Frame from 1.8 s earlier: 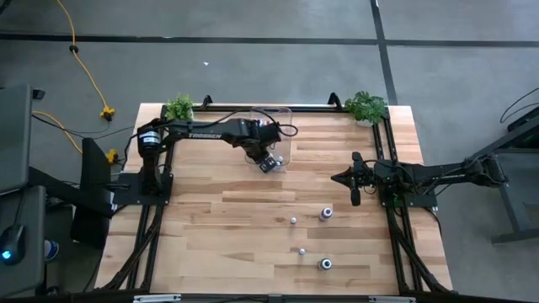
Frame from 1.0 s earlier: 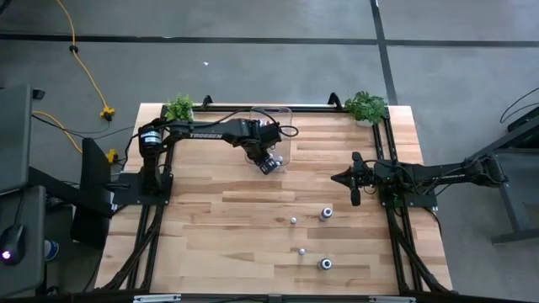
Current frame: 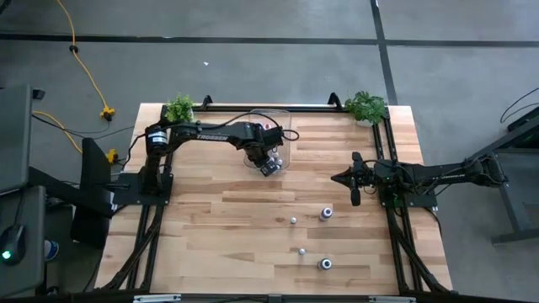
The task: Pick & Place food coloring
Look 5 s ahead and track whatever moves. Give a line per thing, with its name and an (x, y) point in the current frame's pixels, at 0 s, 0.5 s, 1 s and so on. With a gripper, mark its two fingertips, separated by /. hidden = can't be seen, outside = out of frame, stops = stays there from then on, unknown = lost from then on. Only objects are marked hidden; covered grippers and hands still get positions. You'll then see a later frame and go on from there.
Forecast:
left gripper: (268, 147)/(273, 154) (267, 149)/(273, 157) (269, 146)/(275, 155) (277, 153)/(280, 163) (280, 186)/(279, 197) (284, 203)/(282, 214) (291, 204)/(288, 215) (297, 212)/(294, 223) stops

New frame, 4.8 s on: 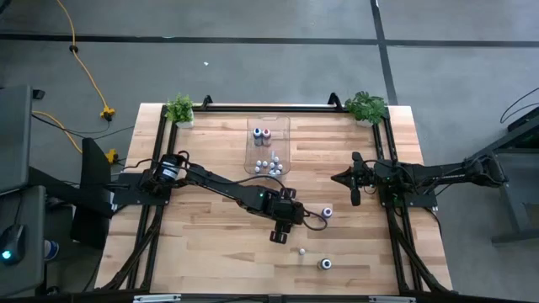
left gripper: (295, 214)/(291, 225) (295, 214)/(291, 225) (295, 214)/(291, 225) (295, 214)/(291, 225) (295, 215)/(291, 225) (295, 215)/(291, 226) (294, 216)/(292, 225) (294, 218)/(292, 223) (291, 217)/(289, 222) (283, 211)/(281, 216) (271, 185)/(271, 190)

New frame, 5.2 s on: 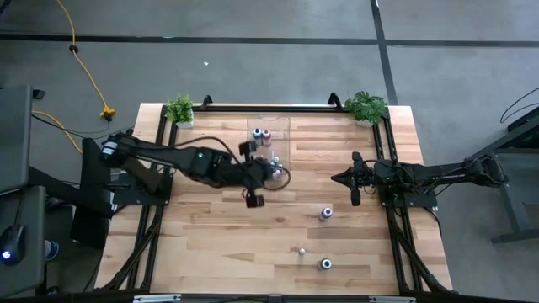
left gripper: (266, 172)/(266, 177) (262, 143)/(264, 147) (268, 145)/(271, 149) (269, 138)/(272, 142) (268, 134)/(271, 138) (266, 139)/(269, 143) (264, 144)/(268, 148) (264, 149)/(267, 153) (261, 152)/(264, 157) (256, 156)/(259, 160) (255, 156)/(260, 161)

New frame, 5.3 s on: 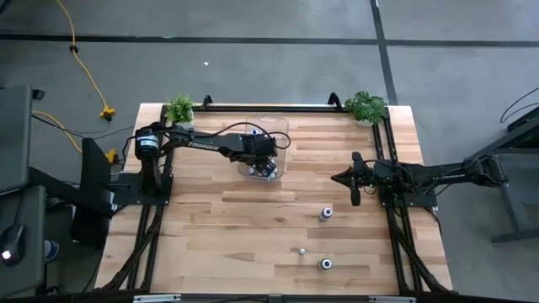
left gripper: (254, 156)/(260, 162) (261, 145)/(268, 154) (277, 165)/(278, 182) (292, 195)/(287, 217) (302, 226)/(293, 242) (302, 236)/(292, 251) (304, 241)/(295, 256) (307, 245)/(297, 260) (307, 244)/(298, 259) stops

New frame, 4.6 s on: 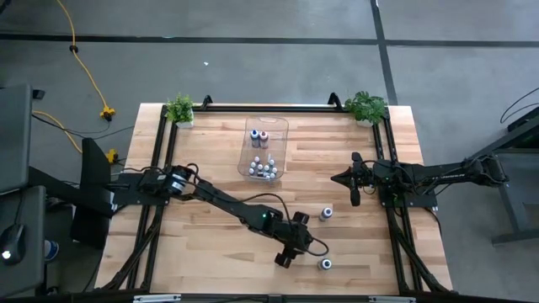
left gripper: (308, 240)/(301, 255) (308, 242)/(301, 256) (308, 243)/(301, 258) (308, 244)/(301, 258) (306, 246)/(301, 255) (304, 248)/(301, 254) (308, 243)/(306, 248) (313, 230)/(312, 235) (300, 216)/(301, 221) (275, 190)/(277, 195) (263, 158)/(266, 162)

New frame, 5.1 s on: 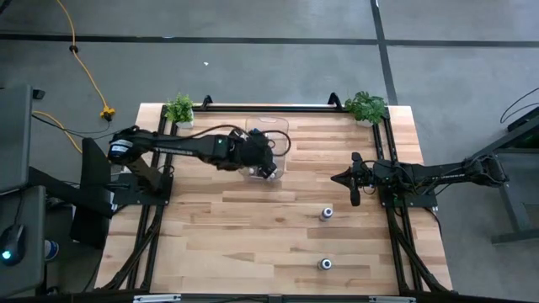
left gripper: (263, 151)/(266, 156) (261, 153)/(264, 157) (262, 156)/(264, 160) (262, 159)/(265, 163) (263, 160)/(267, 165) (263, 160)/(268, 166) (262, 159)/(269, 167) (276, 151)/(284, 165) (294, 174)/(294, 192) (300, 177)/(298, 197) (305, 199)/(298, 218)

